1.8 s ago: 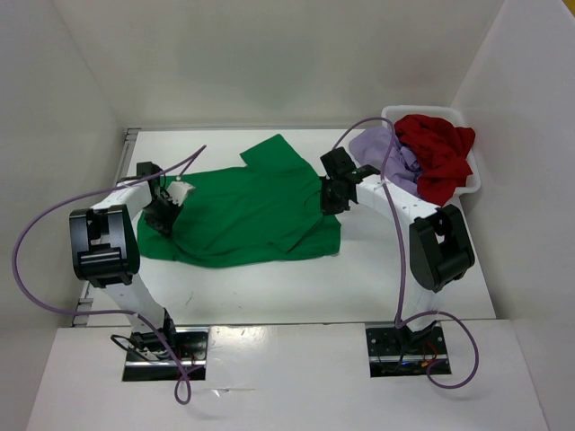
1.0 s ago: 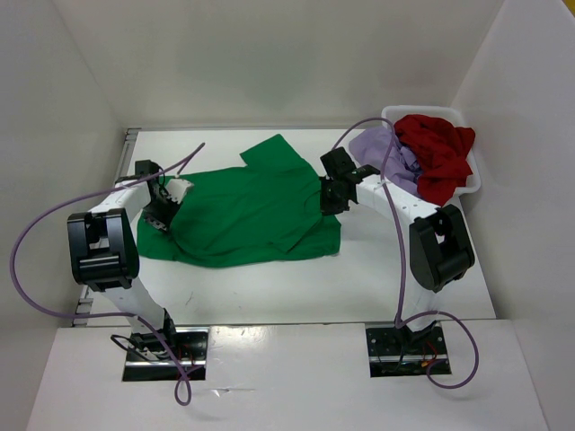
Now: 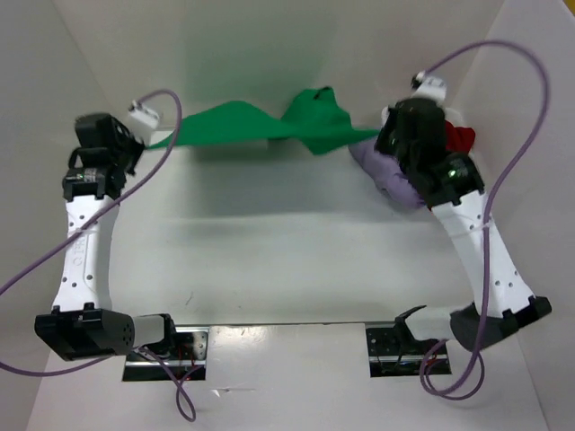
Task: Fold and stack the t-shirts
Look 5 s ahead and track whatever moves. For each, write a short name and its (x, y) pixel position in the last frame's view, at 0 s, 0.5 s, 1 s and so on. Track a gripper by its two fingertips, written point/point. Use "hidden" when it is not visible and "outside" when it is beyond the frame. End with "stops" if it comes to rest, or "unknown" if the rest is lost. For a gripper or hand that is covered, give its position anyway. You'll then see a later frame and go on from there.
green t-shirt: (268, 126) (254, 212) (250, 241) (249, 237) (249, 237) (248, 237) (248, 237) (252, 239) (257, 241) stops
robot's left gripper: (128, 150)/(128, 150) (147, 244)/(147, 244) (137, 257)/(137, 257) (132, 270)/(132, 270) (129, 274)/(133, 276) (118, 275)/(137, 282) (118, 275)/(133, 283) (117, 247)/(133, 254) (194, 179)/(208, 198) (293, 245)/(292, 262) (304, 262)/(302, 273)
robot's right gripper: (383, 132)/(383, 132) (342, 253)/(342, 253) (332, 230)/(332, 230) (327, 211)/(327, 211) (321, 210)/(330, 210) (328, 229)/(352, 237) (338, 262)/(338, 262) (349, 272)/(356, 281) (346, 259)/(364, 283) (357, 252)/(375, 275) (366, 243)/(383, 268)

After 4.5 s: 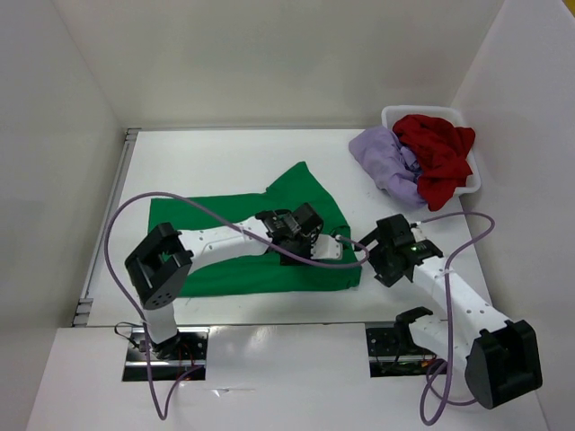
robot's left gripper: (296, 245)/(295, 261) (304, 263)/(302, 274) (302, 271)/(301, 275) (300, 270)/(300, 270) (294, 253)/(294, 253) (275, 236)/(278, 240) (212, 209)/(222, 216) (130, 261)/(148, 268) (119, 259)/(139, 268) (120, 237)/(140, 248) (124, 210)/(146, 220)
robot's right gripper: (358, 250)/(376, 274) (366, 243)/(383, 268) (367, 240)/(383, 265) (367, 239)/(383, 264) (364, 240)/(380, 264) (361, 242)/(379, 266) (332, 261)/(358, 277) (342, 271)/(366, 291) (348, 280)/(354, 284) (343, 293)/(344, 294) (308, 254)/(338, 271)

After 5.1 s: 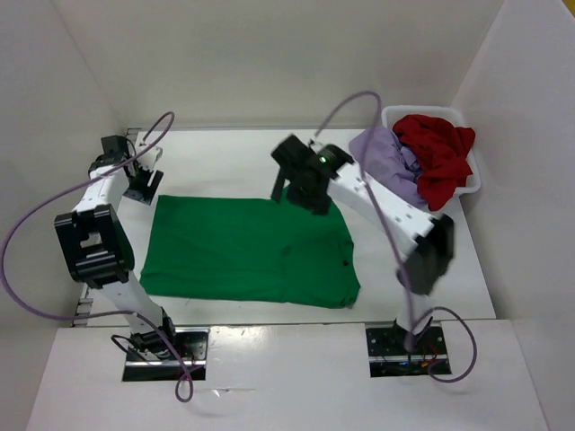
green t-shirt: (253, 248) (253, 248) (253, 248) (253, 249) (251, 251) (251, 259) (250, 261) stops
robot's left gripper: (129, 193)/(150, 201) (152, 188)/(171, 193) (158, 194)/(174, 197) (172, 200)/(172, 200) (159, 199)/(159, 199) (174, 213)/(174, 213) (167, 222)/(167, 222) (165, 233)/(165, 233) (165, 200)/(165, 200) (165, 232)/(165, 232) (164, 239)/(165, 239)
robot's right gripper: (283, 201)/(314, 211) (311, 143)/(336, 149) (298, 169)/(322, 173) (307, 179)/(307, 179) (305, 206)/(305, 206) (326, 227)/(326, 227) (330, 226)/(330, 226) (322, 248)/(322, 248) (321, 227)/(321, 227) (326, 253)/(326, 253) (309, 243)/(322, 245)

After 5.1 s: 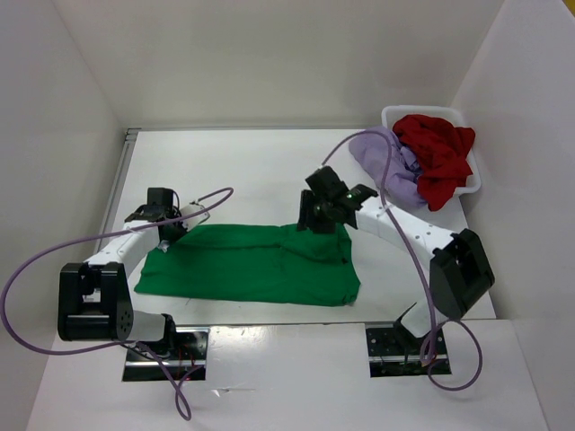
green t-shirt: (249, 264) (249, 264) (249, 264) (249, 265) (249, 265) (249, 266) (249, 266) (249, 266) (249, 264) (249, 254) (251, 244)
robot's left gripper: (164, 240)/(165, 240) (163, 241)/(164, 242) (163, 240)/(164, 241) (163, 239)/(164, 241) (162, 238)/(164, 240) (159, 234)/(161, 236) (158, 242)/(160, 244) (151, 240)/(156, 245) (139, 218)/(155, 229) (141, 230)/(157, 240) (138, 210)/(156, 219)
robot's right gripper: (299, 229)/(314, 231) (293, 229)/(307, 231) (292, 237)/(296, 237) (287, 247)/(287, 247) (276, 270)/(289, 270) (310, 247)/(326, 251) (324, 272)/(330, 274) (327, 278)/(336, 282) (340, 222)/(350, 227) (338, 228)/(338, 228) (328, 197)/(341, 201)

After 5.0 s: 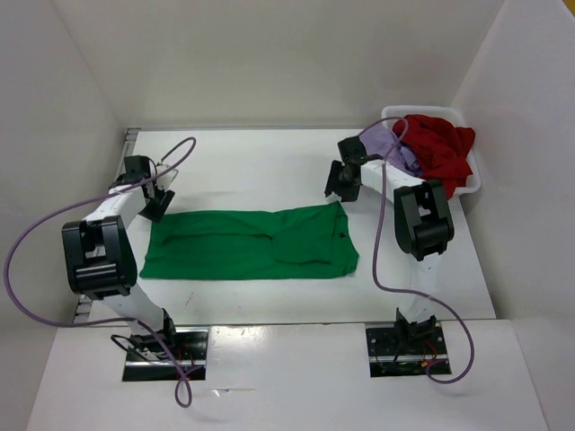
green t-shirt: (251, 243) (251, 243) (251, 243) (251, 243) (251, 243) (251, 243) (252, 244) (253, 245) (253, 245) (250, 243) (230, 232)
robot's left gripper: (137, 209)/(156, 218) (147, 236)/(161, 248) (152, 241)/(160, 248) (151, 235)/(161, 243) (158, 243)/(158, 243) (151, 209)/(151, 209) (155, 242)/(155, 242) (147, 240)/(156, 248) (141, 207)/(157, 218) (148, 211)/(163, 220) (124, 235)/(142, 242)
robot's right gripper: (328, 196)/(342, 200) (335, 196)/(352, 201) (325, 255)/(334, 258) (319, 259)/(329, 264) (325, 262)/(325, 262) (334, 237)/(334, 237) (337, 259)/(337, 259) (335, 258)/(346, 262) (344, 262)/(358, 273) (348, 267)/(348, 267) (325, 214)/(325, 214)

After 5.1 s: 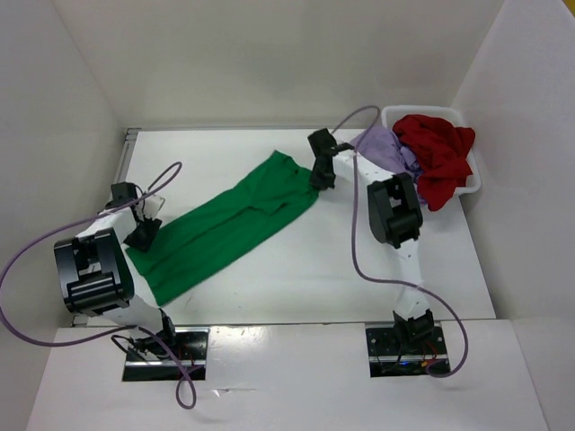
green t-shirt: (223, 228) (237, 209) (237, 209) (238, 210) (240, 210) (248, 213) (268, 221) (273, 224) stops
robot's left gripper: (124, 242)/(142, 250) (135, 242)/(153, 250) (142, 237)/(162, 245) (144, 232)/(164, 239) (147, 234)/(167, 241) (148, 231)/(168, 239) (201, 202)/(214, 221) (238, 216)/(243, 241) (276, 262)/(265, 285) (290, 293)/(281, 299) (284, 299)/(280, 300)
robot's right gripper: (318, 190)/(318, 190) (308, 147)/(332, 150) (288, 184)/(320, 185) (208, 277)/(231, 273) (204, 282)/(216, 280) (246, 287)/(246, 287) (305, 297)/(314, 298) (312, 296)/(326, 300) (316, 298)/(329, 303) (328, 287)/(335, 293) (331, 295)/(339, 301)

